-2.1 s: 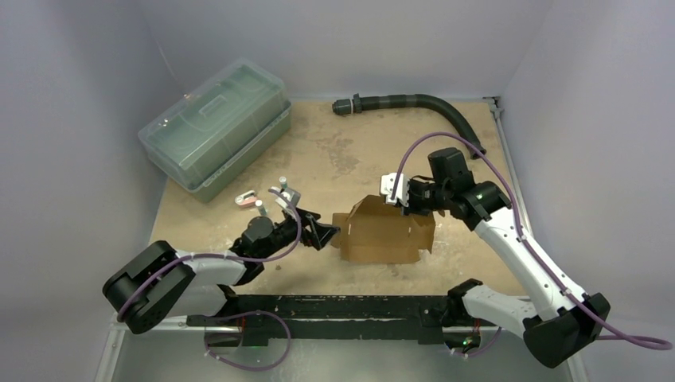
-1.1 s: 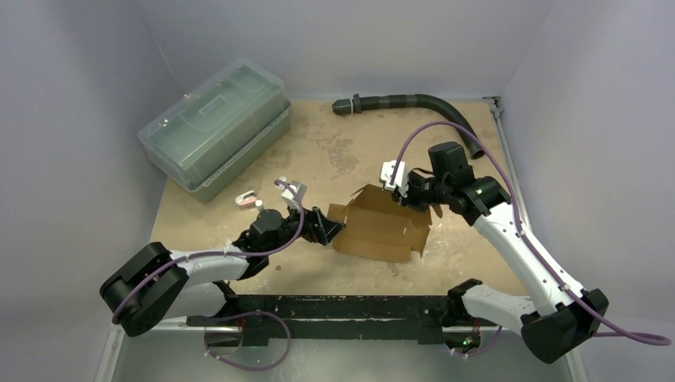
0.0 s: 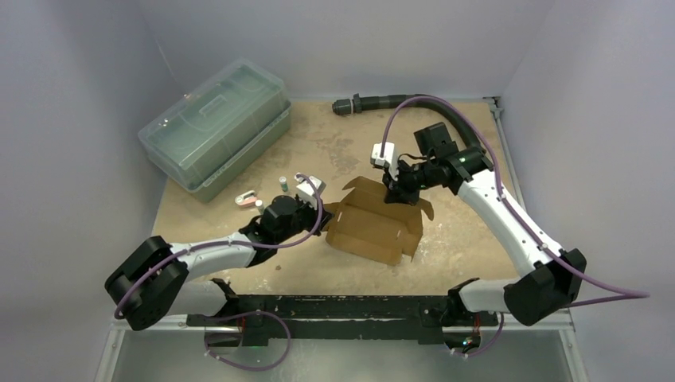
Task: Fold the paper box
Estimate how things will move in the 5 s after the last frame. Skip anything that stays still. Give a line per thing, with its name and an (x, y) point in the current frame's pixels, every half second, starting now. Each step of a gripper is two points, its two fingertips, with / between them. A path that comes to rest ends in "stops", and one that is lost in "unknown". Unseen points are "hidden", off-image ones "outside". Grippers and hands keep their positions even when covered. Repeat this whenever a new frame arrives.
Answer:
brown cardboard box: (378, 221) (377, 216) (385, 195) (387, 197) (387, 200) stops
robot's left gripper: (332, 213)/(333, 213) (333, 207)/(334, 208) (345, 181)/(346, 182) (337, 194)/(339, 196) (319, 190)/(334, 201) (307, 191)/(319, 195) (315, 165)/(324, 168) (333, 180)/(341, 185) (335, 189)/(343, 195) (335, 194)/(344, 203) (337, 198)/(345, 209)
robot's right gripper: (385, 200)/(385, 200) (380, 201)/(380, 201) (388, 175)/(388, 175) (389, 195)/(389, 194) (389, 198)/(389, 197) stops

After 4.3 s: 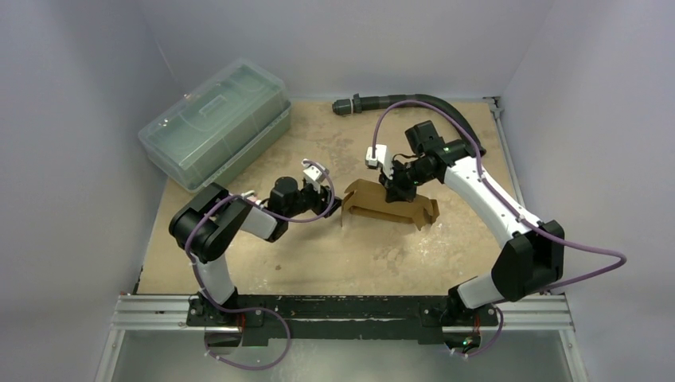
robot's left gripper: (334, 192)/(344, 201) (335, 197)/(344, 207) (340, 202)/(348, 214) (345, 204)/(353, 214) (344, 212)/(352, 219) (343, 210)/(351, 218) (344, 210)/(352, 220) (345, 209)/(352, 217) (346, 206)/(351, 212) (347, 204)/(352, 210) (349, 204)/(351, 206)

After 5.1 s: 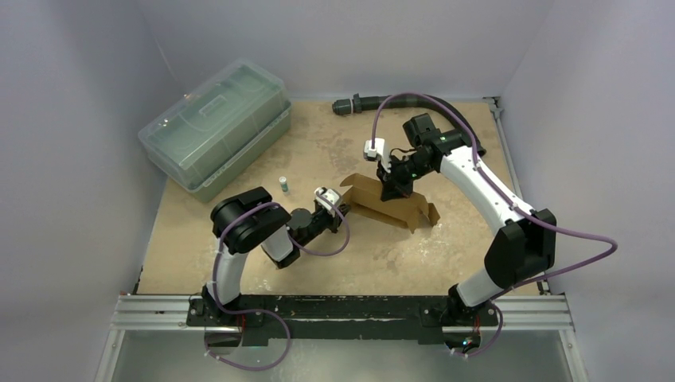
robot's left gripper: (349, 204)/(351, 206) (347, 200)/(352, 204) (345, 198)/(353, 204) (340, 196)/(349, 202) (343, 194)/(349, 199) (350, 198)/(351, 198) (343, 208)/(344, 208) (343, 210)/(344, 210) (343, 210)/(344, 211) (339, 212)/(345, 215) (332, 213)/(342, 219)

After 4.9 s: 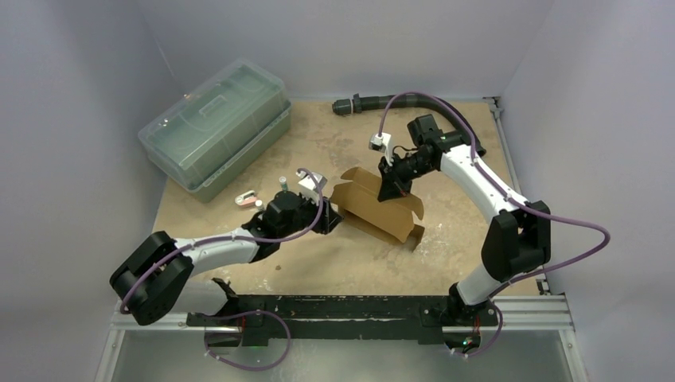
robot's left gripper: (334, 211)/(343, 217) (323, 215)/(337, 228) (325, 213)/(341, 227) (335, 205)/(349, 217) (345, 204)/(346, 205) (336, 205)/(346, 212) (325, 205)/(343, 216) (342, 201)/(345, 203) (343, 196)/(344, 196) (341, 209)/(342, 210) (342, 219)/(343, 220)
robot's right gripper: (378, 199)/(378, 198) (378, 198)/(378, 198) (378, 198)/(378, 198) (378, 198)/(378, 198) (377, 198)/(378, 198) (377, 199)/(377, 198) (377, 199)/(377, 198) (377, 199)/(377, 198) (375, 188)/(376, 184) (374, 183)/(377, 173) (375, 181)/(375, 180)

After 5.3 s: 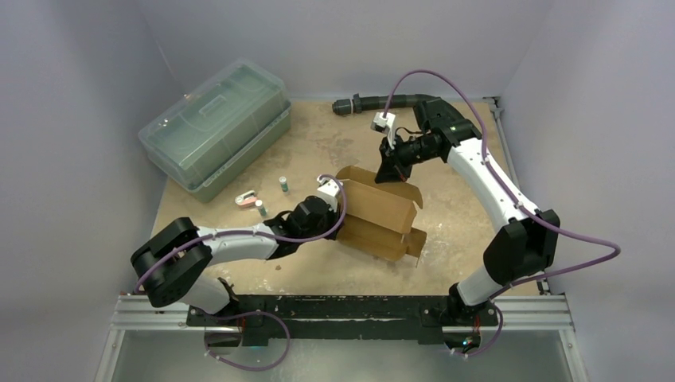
brown cardboard box: (381, 214) (380, 218) (381, 222) (380, 222) (379, 222) (378, 223) (378, 222) (379, 206) (376, 201) (370, 191) (370, 189)
robot's left gripper: (341, 222)/(343, 223) (335, 225)/(344, 228) (335, 221)/(347, 224) (340, 222)/(341, 222) (337, 222)/(338, 223) (328, 221)/(341, 226) (321, 217)/(345, 224) (317, 209)/(337, 218) (309, 203)/(333, 211) (312, 206)/(336, 210) (322, 199)/(339, 198)
robot's right gripper: (375, 180)/(375, 179) (375, 185)/(375, 185) (375, 187)/(376, 187) (375, 188)/(375, 187) (375, 188)/(375, 188) (375, 188)/(375, 188) (376, 188)/(376, 187) (370, 176)/(370, 175) (374, 178)/(376, 154) (396, 207)/(415, 185) (399, 190)/(416, 178)

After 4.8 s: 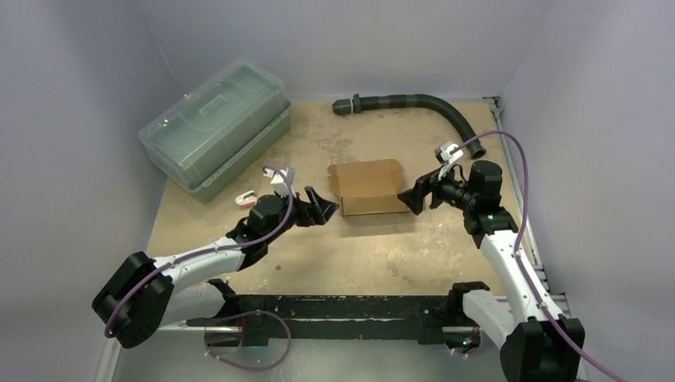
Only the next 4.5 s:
robot's left gripper: (315, 204)/(337, 204) (348, 171)/(357, 173) (370, 193)/(375, 195) (370, 217)/(374, 219) (372, 222)/(376, 224) (372, 222)/(376, 224) (371, 216)/(378, 219) (316, 202)/(337, 208) (310, 214)/(332, 216) (320, 196)/(335, 197)
robot's right gripper: (399, 194)/(419, 178) (406, 185)/(416, 179) (411, 183)/(420, 179) (402, 190)/(421, 182) (397, 188)/(415, 181) (393, 184)/(401, 182) (398, 182)/(398, 182) (400, 176)/(400, 176) stops

